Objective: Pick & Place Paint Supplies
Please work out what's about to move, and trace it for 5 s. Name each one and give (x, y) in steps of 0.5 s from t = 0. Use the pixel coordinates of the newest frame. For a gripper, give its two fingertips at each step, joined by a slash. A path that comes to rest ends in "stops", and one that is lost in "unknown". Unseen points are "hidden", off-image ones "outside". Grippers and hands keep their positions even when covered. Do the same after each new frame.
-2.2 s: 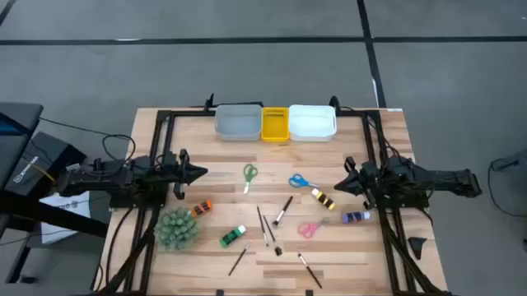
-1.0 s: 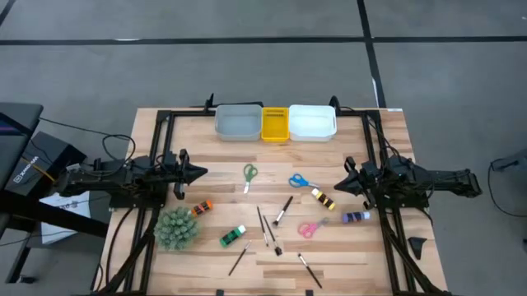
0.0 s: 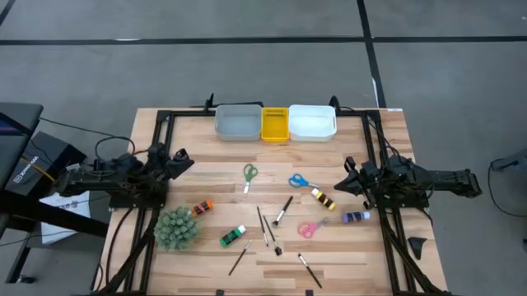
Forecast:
robot's left gripper: (195, 161)/(194, 161) (173, 134)/(173, 134) (189, 112)/(190, 120) (196, 105)/(201, 119) (210, 114)/(214, 128) (212, 115)/(216, 128) (215, 117)/(220, 130) (219, 120)/(223, 133) stops
robot's right gripper: (335, 188)/(335, 188) (363, 143)/(363, 143) (362, 134)/(361, 132) (355, 179)/(356, 170) (370, 215)/(372, 206) (375, 234)/(376, 223) (367, 228)/(368, 218) (364, 223)/(366, 214) (359, 219)/(360, 210) (357, 222)/(358, 213) (354, 229)/(354, 220)

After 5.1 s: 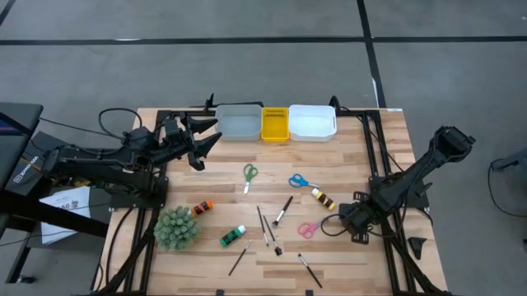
purple paint bottle: hidden hidden (307, 186) (293, 169) (280, 165) (278, 165) (277, 167) (275, 165) (274, 153) (273, 132) (269, 122)
robot's left gripper: (218, 120)/(222, 132) (218, 120)/(222, 132) (238, 131)/(240, 143) (262, 140)/(263, 152) (274, 148)/(275, 162) (274, 155)/(274, 167) (273, 157)/(274, 163) (268, 165)/(269, 170) (267, 143)/(268, 142) (262, 124)/(261, 121) (259, 118)/(256, 115)
robot's right gripper: (353, 229)/(353, 221) (348, 236)/(348, 228) (312, 206)/(313, 199) (291, 169)/(293, 161) (278, 172)/(279, 163) (277, 170)/(278, 162) (277, 170)/(278, 161) (282, 159)/(284, 146) (290, 146)/(292, 132) (284, 135)/(287, 121) (279, 130)/(283, 116)

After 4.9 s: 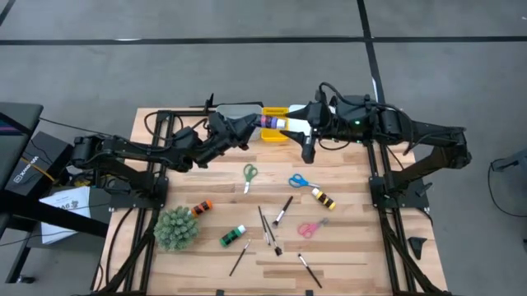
purple paint bottle: (269, 123) (269, 121) (269, 121) (267, 119) (257, 106) (250, 100) (249, 99) (249, 99) (249, 100) (249, 100) (259, 105)
robot's left gripper: (259, 119)/(257, 115) (259, 118)/(256, 114) (259, 118)/(256, 115) (258, 117)/(255, 114) (245, 103)/(239, 100) (241, 101)/(235, 97) (239, 100)/(233, 97) (239, 100)/(233, 97) (239, 100)/(233, 97) (240, 101)/(233, 98) (256, 116)/(252, 117)
robot's right gripper: (280, 130)/(284, 116) (274, 129)/(278, 114) (275, 127)/(278, 117) (276, 126)/(278, 118) (270, 111)/(277, 92) (259, 110)/(264, 91) (259, 104)/(265, 86) (257, 105)/(261, 90) (255, 104)/(258, 94) (256, 101)/(258, 93) (262, 89)/(264, 82)

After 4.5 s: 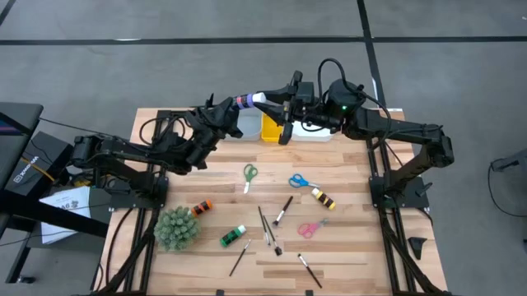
purple paint bottle: (249, 100) (259, 105) (269, 109) (271, 109) (271, 104) (272, 101) (271, 100) (273, 103) (277, 107) (279, 110) (281, 113)
robot's left gripper: (240, 101)/(233, 98) (256, 116)/(252, 117) (269, 148)/(265, 155) (240, 160)/(233, 171) (216, 119)/(219, 130) (227, 107)/(233, 116) (229, 102)/(235, 110) stops
robot's right gripper: (256, 101)/(258, 93) (262, 89)/(264, 82) (268, 102)/(271, 96) (273, 105)/(276, 101) (267, 97)/(271, 93) (269, 97)/(272, 93) (268, 95)/(270, 91) (270, 95)/(274, 92) (275, 103)/(279, 100) (277, 107)/(281, 105) (279, 109)/(283, 106)

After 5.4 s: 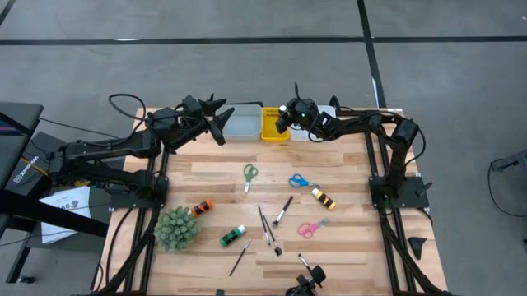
purple paint bottle: (282, 115) (278, 120) (279, 123) (280, 126) stops
robot's left gripper: (227, 100)/(234, 108) (227, 100)/(234, 107) (227, 100)/(234, 107) (227, 100)/(234, 107) (227, 100)/(234, 107) (227, 101)/(234, 108) (228, 102)/(235, 109) (228, 102)/(235, 109) (235, 130)/(240, 139) (239, 156)/(241, 167) (239, 161)/(241, 172)
robot's right gripper: (279, 110)/(283, 108) (275, 116)/(279, 113) (276, 122)/(280, 119) (277, 120)/(280, 117) (277, 125)/(281, 121) (278, 126)/(281, 123) (276, 127)/(283, 121) (280, 114)/(286, 109) (291, 154)/(292, 147) (305, 199)/(307, 194) (305, 192)/(309, 187)

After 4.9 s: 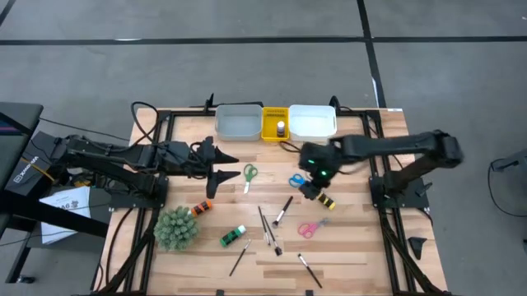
yellow paint bottle: (324, 199) (324, 199) (324, 199) (324, 199) (324, 199) (324, 199) (324, 199) hidden hidden hidden (275, 176)
robot's right gripper: (306, 197)/(310, 193) (309, 182)/(312, 174) (308, 189)/(313, 179) (313, 196)/(318, 186) (311, 197)/(316, 187) (310, 197)/(315, 188) (315, 199)/(320, 190) (314, 198)/(318, 192) (298, 186)/(301, 182) (268, 172)/(272, 167) (271, 174)/(274, 170)

